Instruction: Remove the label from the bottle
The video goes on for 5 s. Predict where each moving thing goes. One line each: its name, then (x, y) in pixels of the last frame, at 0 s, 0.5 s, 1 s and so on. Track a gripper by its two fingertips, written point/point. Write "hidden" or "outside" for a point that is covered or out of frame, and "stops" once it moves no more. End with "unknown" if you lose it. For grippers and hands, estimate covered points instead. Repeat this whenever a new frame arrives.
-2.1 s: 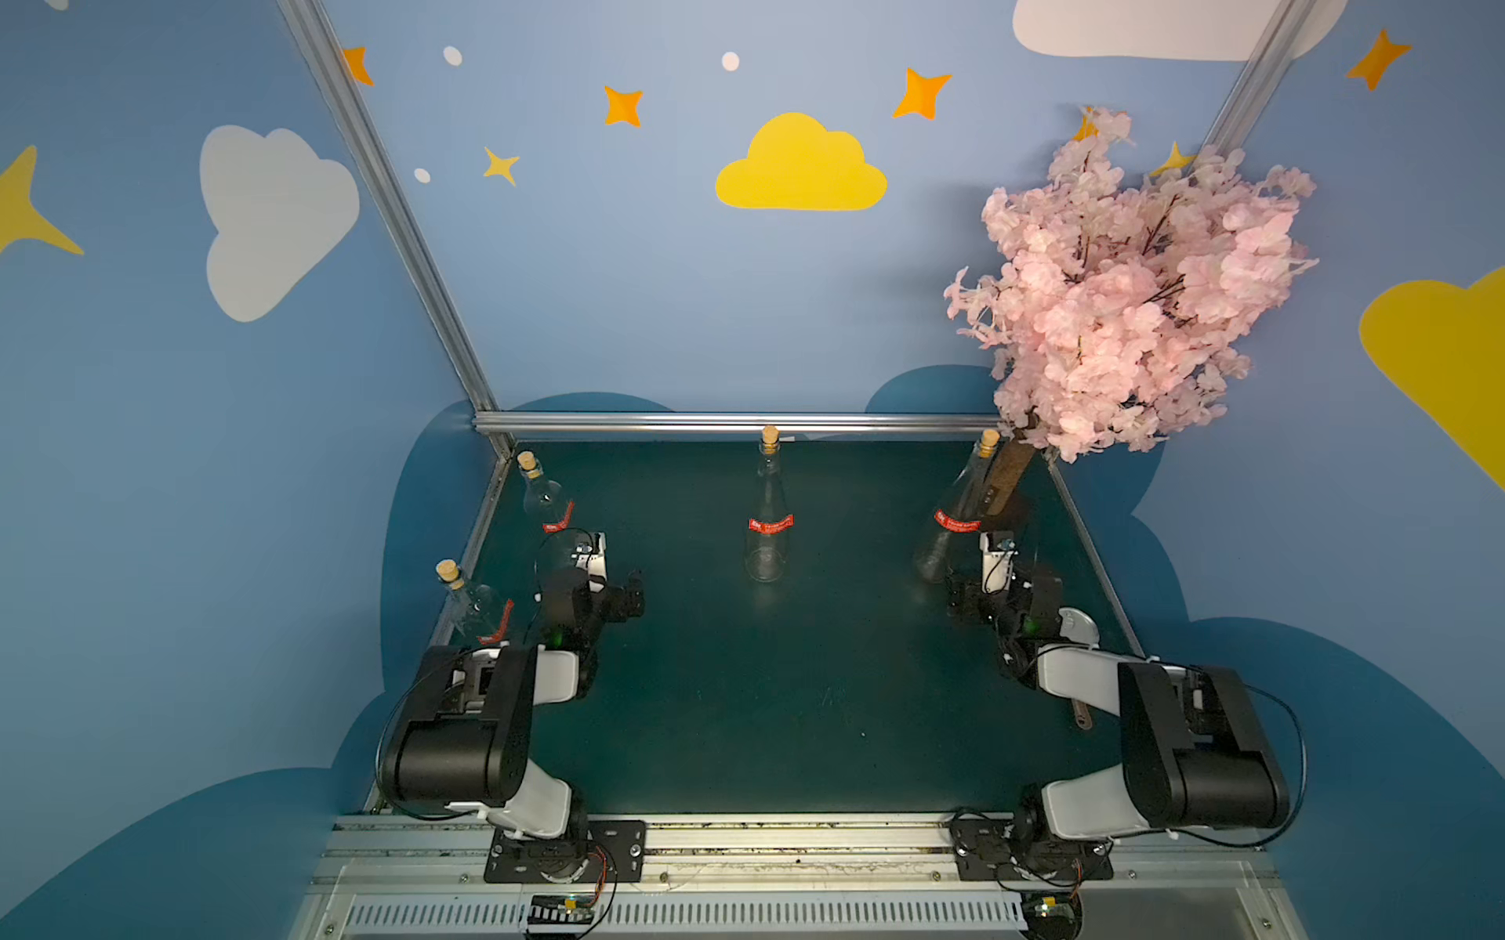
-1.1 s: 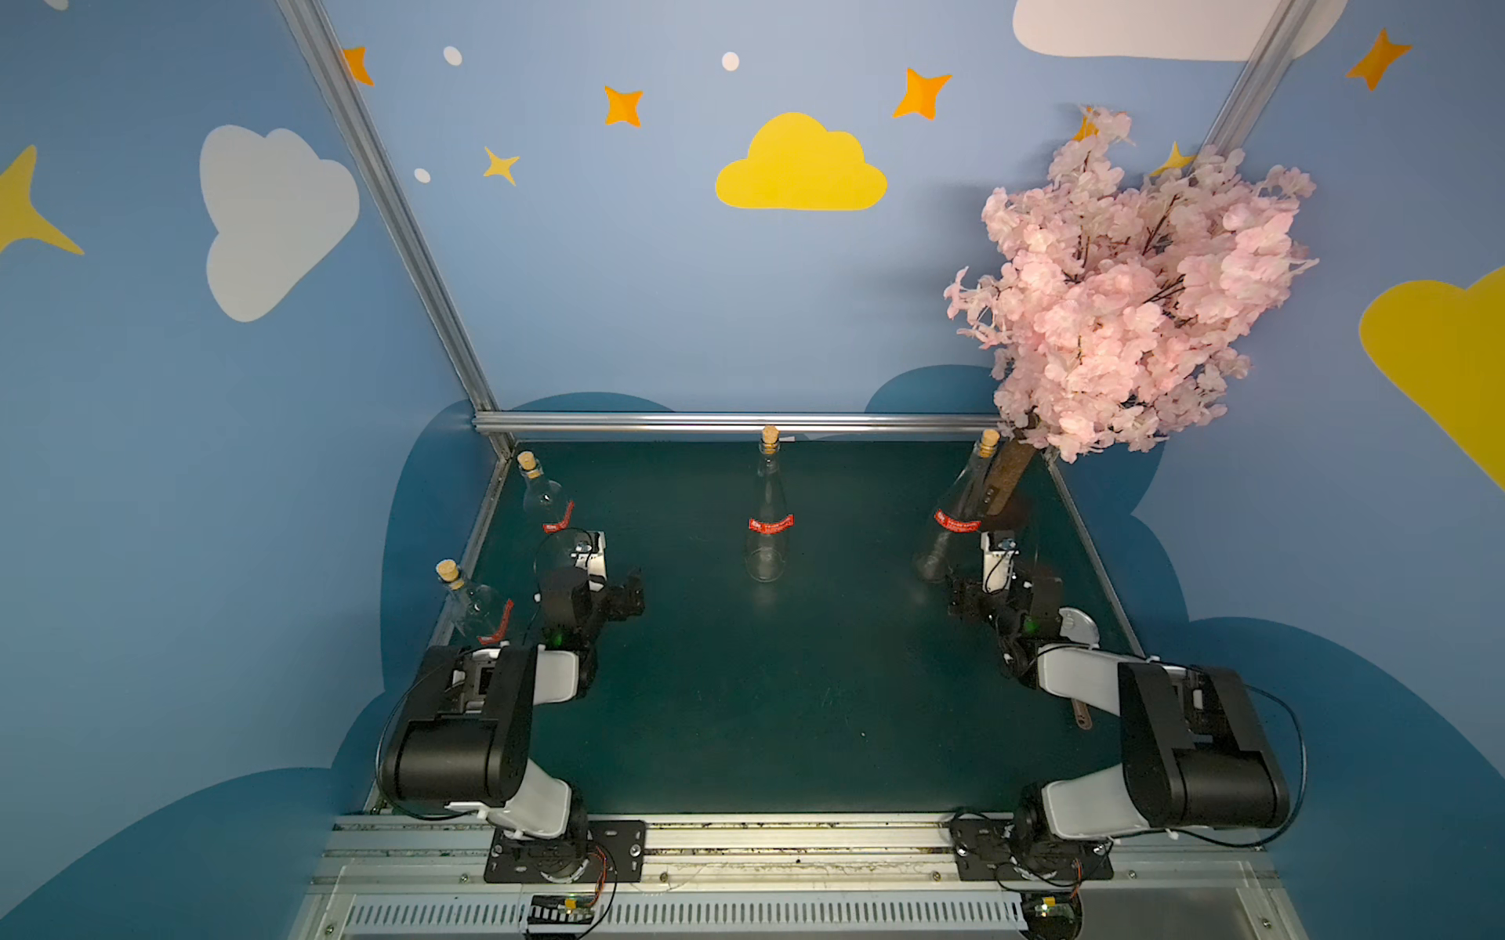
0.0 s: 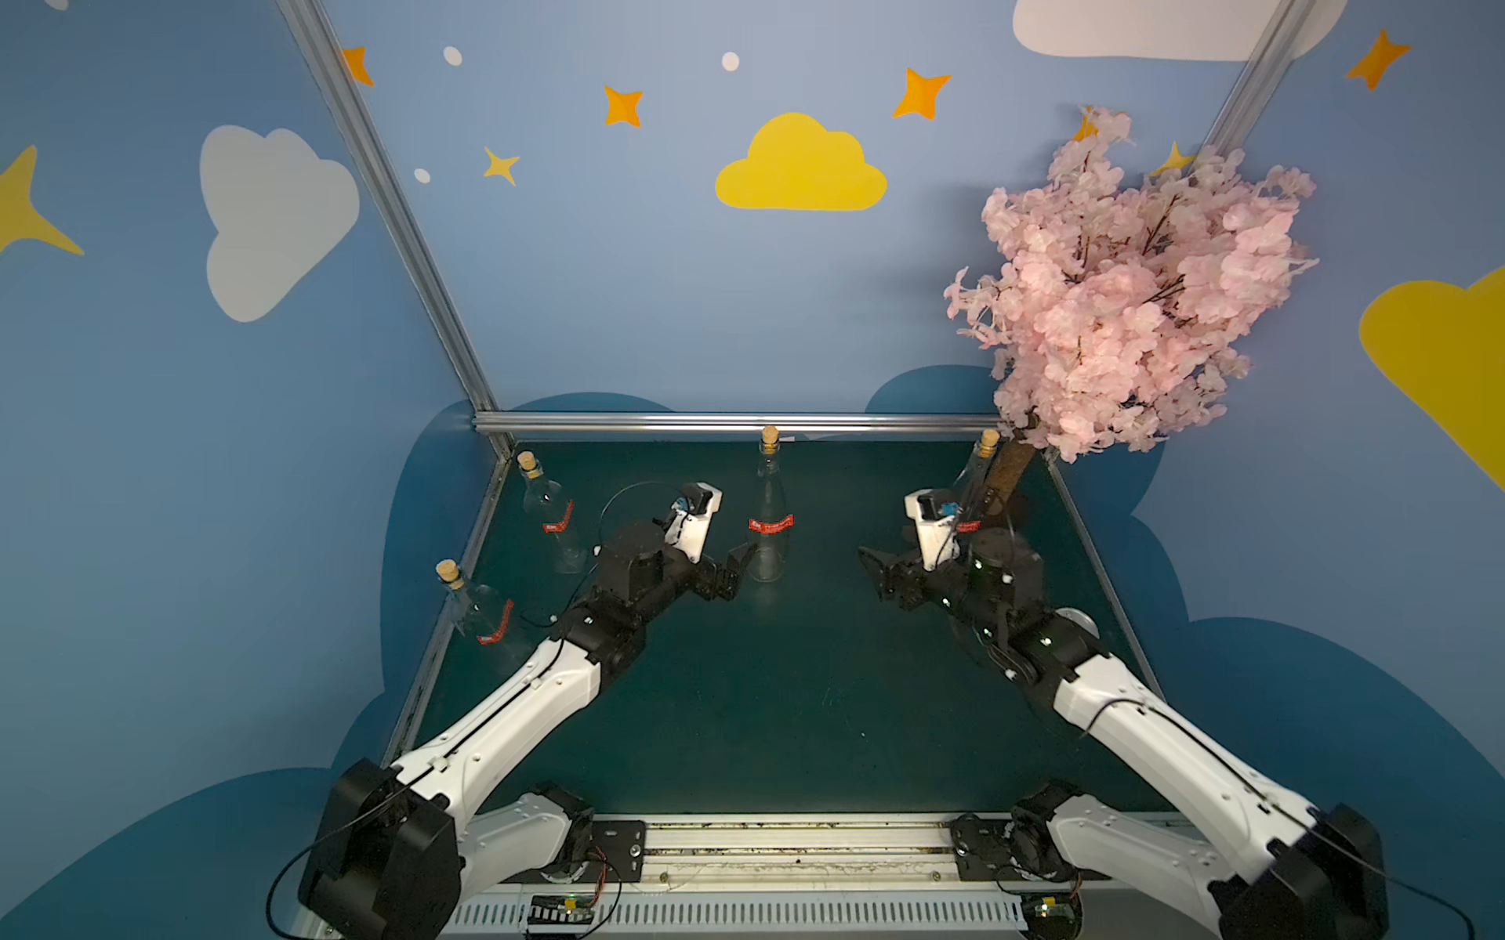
clear corked glass bottle: (767, 515) (767, 515) (767, 515) (764, 512) (750, 566) (745, 606) (741, 636) stops
red label: (771, 524) (771, 524) (771, 524) (769, 522) (755, 576) (748, 616) (744, 648) stops
left gripper: (710, 536)/(757, 540) (731, 495)/(774, 499) (752, 454)/(790, 458) (760, 444)/(790, 446) (755, 496)/(785, 501) (748, 542)/(775, 548) (744, 577)/(768, 584) stops
right gripper: (858, 552)/(905, 545) (831, 553)/(874, 544) (804, 555)/(842, 543) (807, 557)/(844, 543) (802, 620)/(823, 583) (786, 645)/(798, 610) (772, 662)/(777, 631) (762, 649)/(769, 625) stops

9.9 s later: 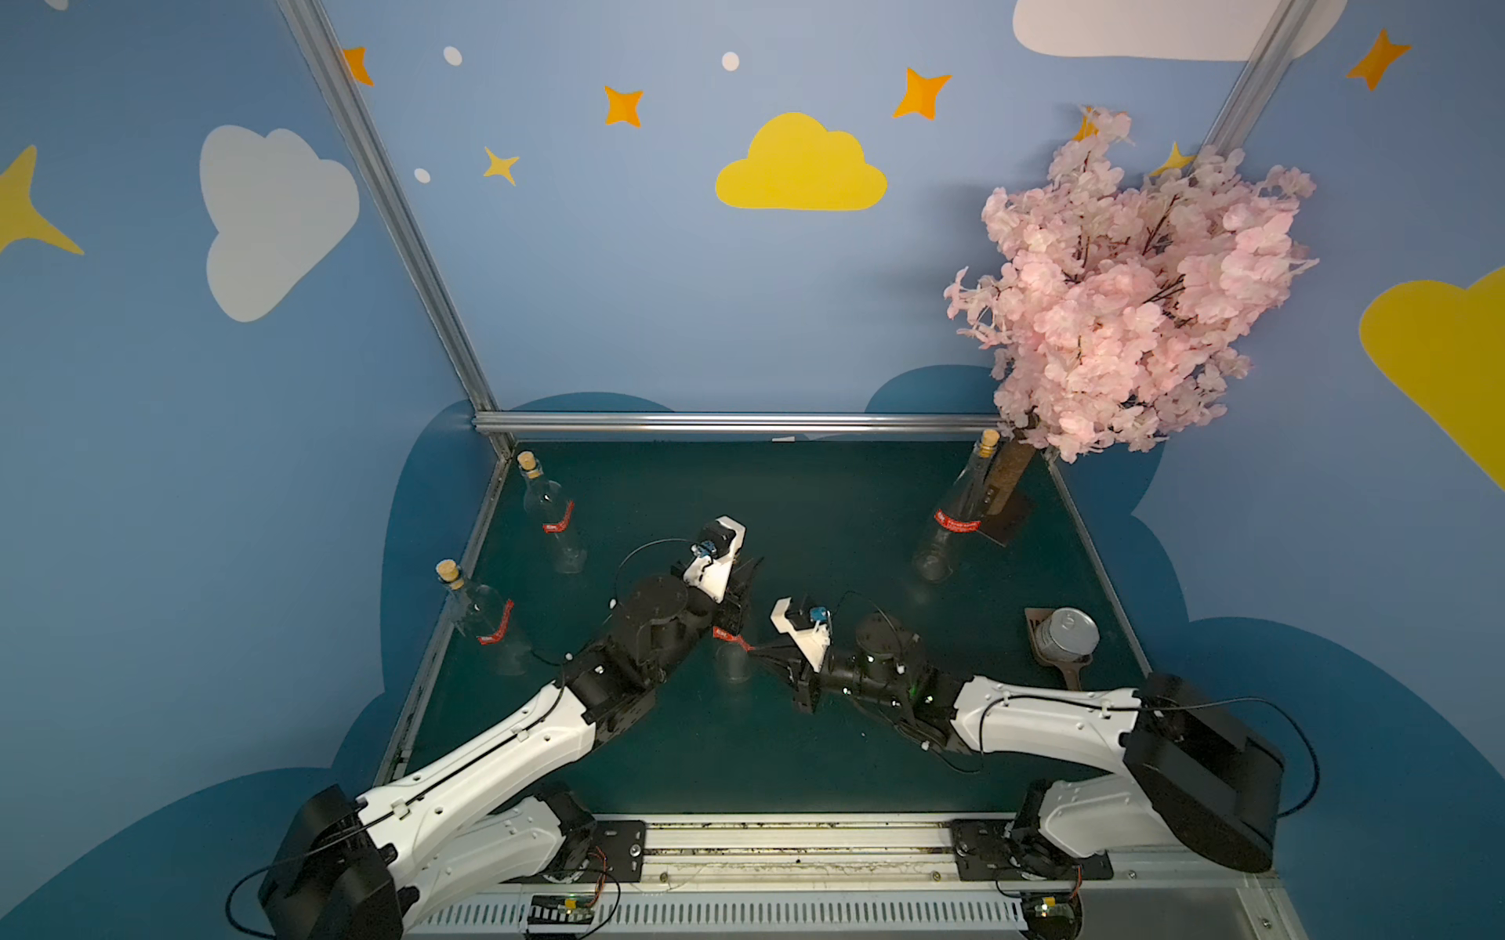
clear corked glass bottle: (731, 623) (731, 623) (731, 623) (731, 623) (736, 613) (748, 590) (746, 546) (751, 526) stops
red label: (731, 639) (731, 641) (733, 645) (736, 661) (742, 672) (753, 670) (760, 666) stops
left gripper: (738, 552)/(762, 559) (738, 552)/(762, 559) (738, 552)/(762, 559) (738, 551)/(762, 558) (745, 542)/(768, 549) (761, 521)/(784, 528) (753, 479)/(777, 485) (754, 462)/(777, 467) (752, 462)/(782, 467) stops

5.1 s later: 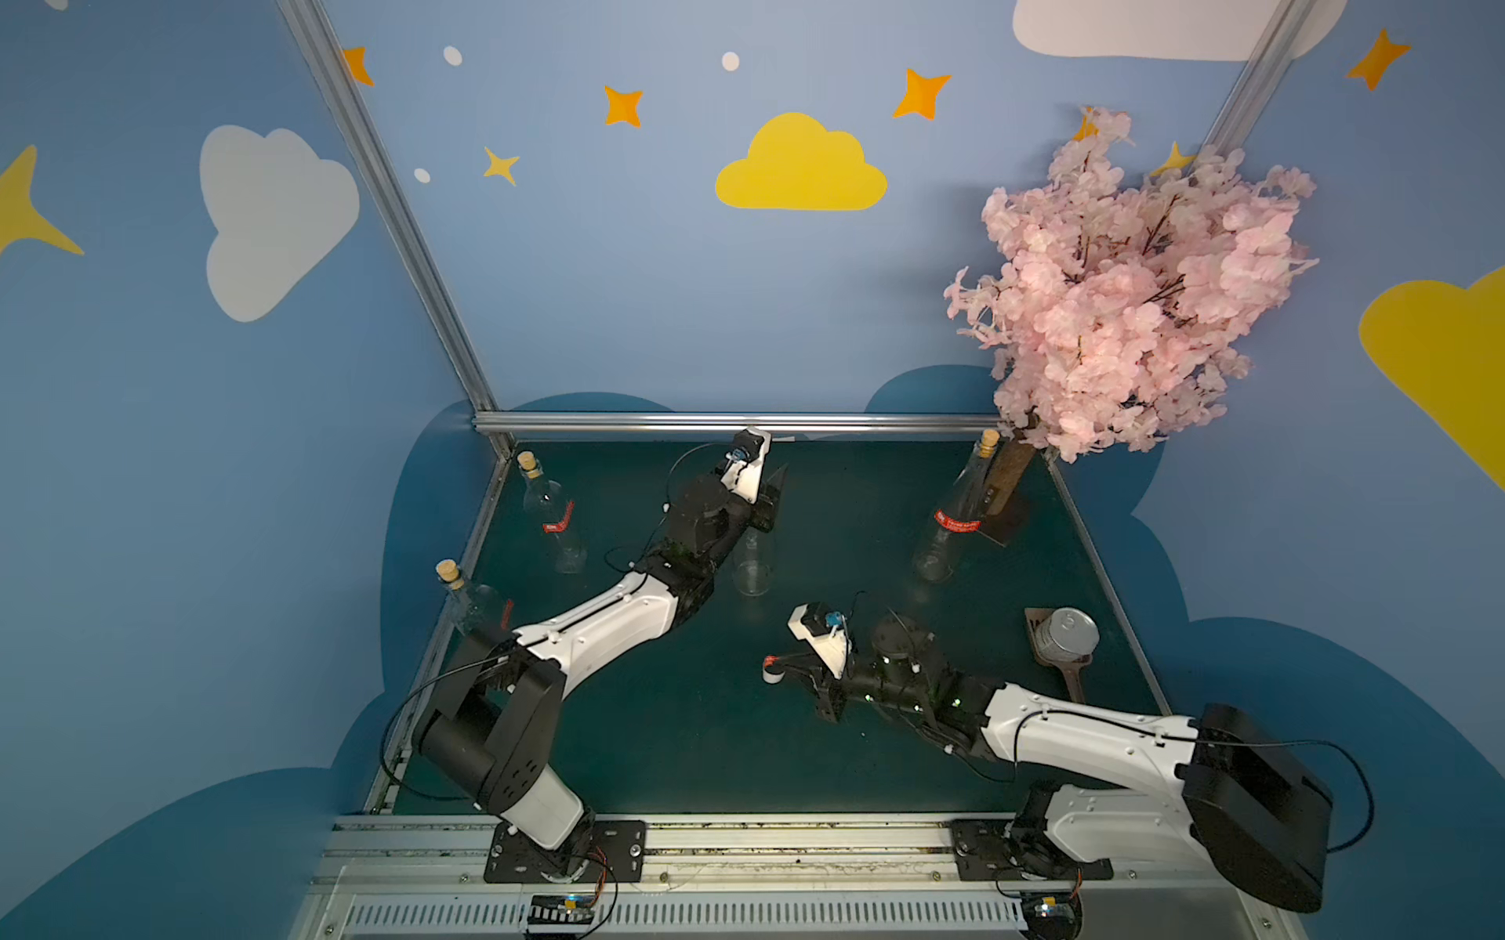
red label: (771, 670) (785, 679) (832, 689) (831, 707) (834, 721) stops
left gripper: (741, 465)/(785, 472) (743, 482)/(790, 491) (752, 536)/(799, 545) (744, 561)/(790, 569) (740, 568)/(787, 575) (738, 570)/(785, 578) (737, 572)/(784, 582) (734, 574)/(781, 584) (730, 576)/(777, 586) stops
right gripper: (771, 665)/(774, 660) (785, 677)/(788, 672) (832, 686)/(835, 681) (833, 703)/(837, 698) (838, 718)/(843, 713) (838, 719)/(844, 715) (839, 721)/(846, 716) (838, 721)/(847, 716) (837, 721)/(847, 715) (835, 721)/(847, 714) (825, 731)/(847, 707)

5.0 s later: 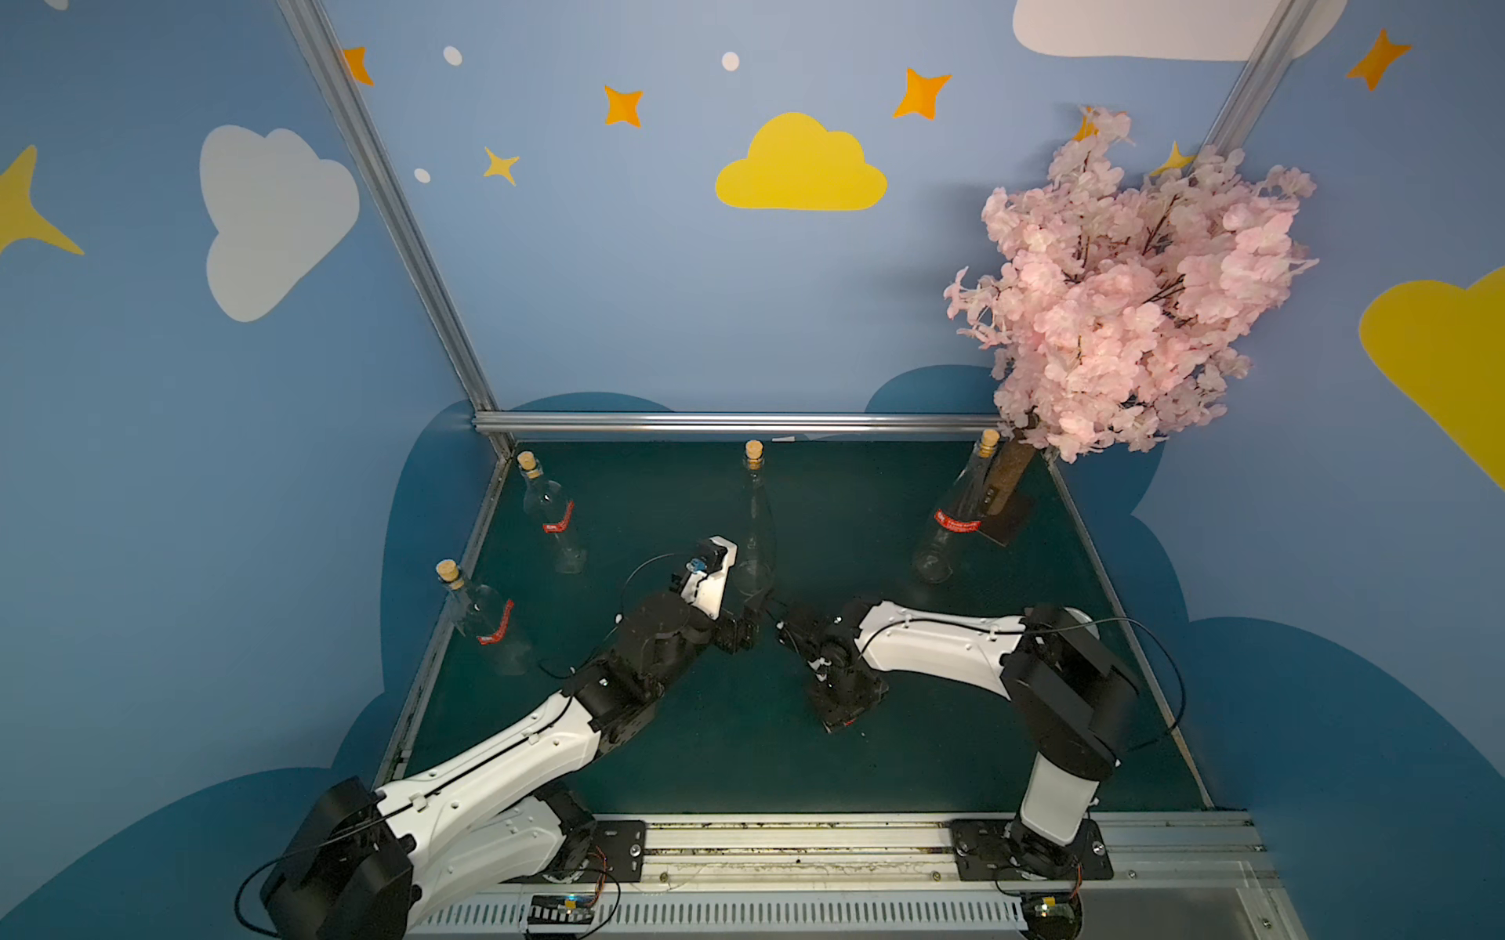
clear corked glass bottle: (755, 524) (755, 524) (755, 524) (755, 524) (754, 524) (751, 523) (750, 511) (769, 485) stops
left gripper: (722, 580)/(769, 590) (722, 578)/(769, 587) (715, 540)/(762, 545) (727, 509)/(772, 516) (737, 482)/(778, 491) (740, 472)/(769, 477) (749, 454)/(775, 458) (764, 426)/(790, 429) (773, 421)/(800, 423) (768, 424)/(803, 428) (763, 433)/(808, 440)
right gripper: (825, 731)/(847, 707) (830, 710)/(854, 686) (884, 651)/(877, 609) (861, 635)/(880, 610) (841, 621)/(881, 610) (843, 610)/(883, 599) (877, 566)/(918, 558) (964, 476)/(1009, 476) (982, 460)/(1029, 462) stops

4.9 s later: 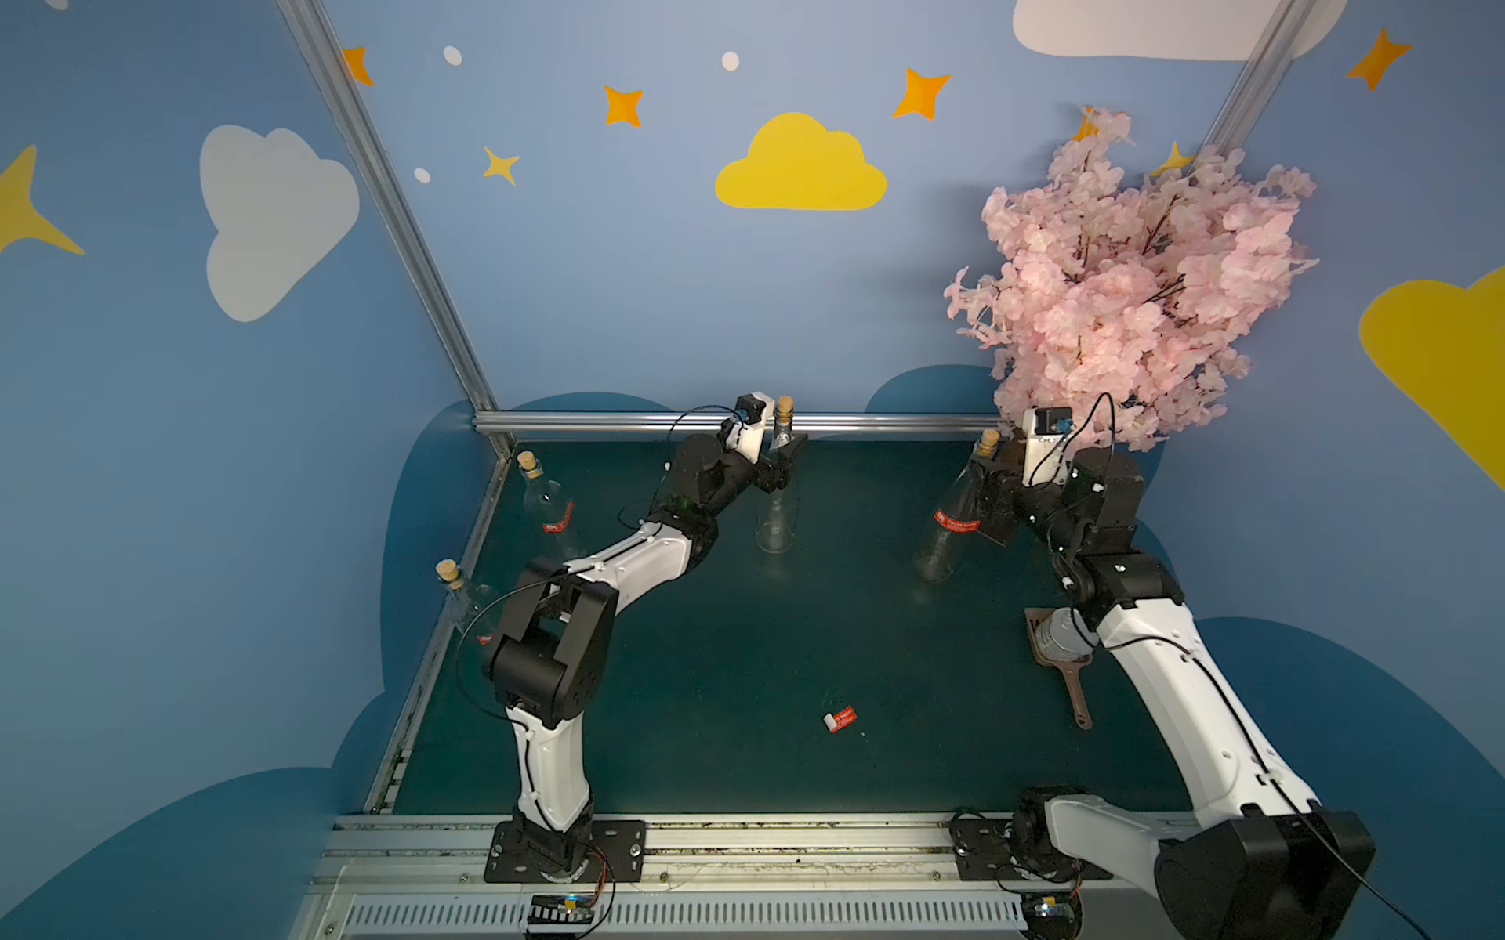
corked glass bottle with red label: (957, 515) (957, 515) (957, 515) (957, 515) (959, 512) (919, 523) (850, 548) (796, 560) (788, 563) stops
left gripper: (764, 430)/(809, 437) (760, 445)/(802, 453) (764, 464)/(808, 473) (766, 474)/(809, 486) (762, 479)/(805, 489) (760, 492)/(802, 502) (753, 514)/(796, 523) (749, 527)/(791, 538) (755, 533)/(798, 543) (759, 537)/(801, 549) (748, 522)/(790, 531)
right gripper: (971, 456)/(1018, 458) (971, 452)/(1016, 454) (967, 447)/(1009, 449) (969, 446)/(1000, 449) (973, 444)/(997, 447) (928, 455)/(951, 454) (848, 480)/(873, 476) (784, 494)/(811, 489) (774, 501)/(806, 491) (773, 511)/(807, 495) (830, 564)/(851, 522)

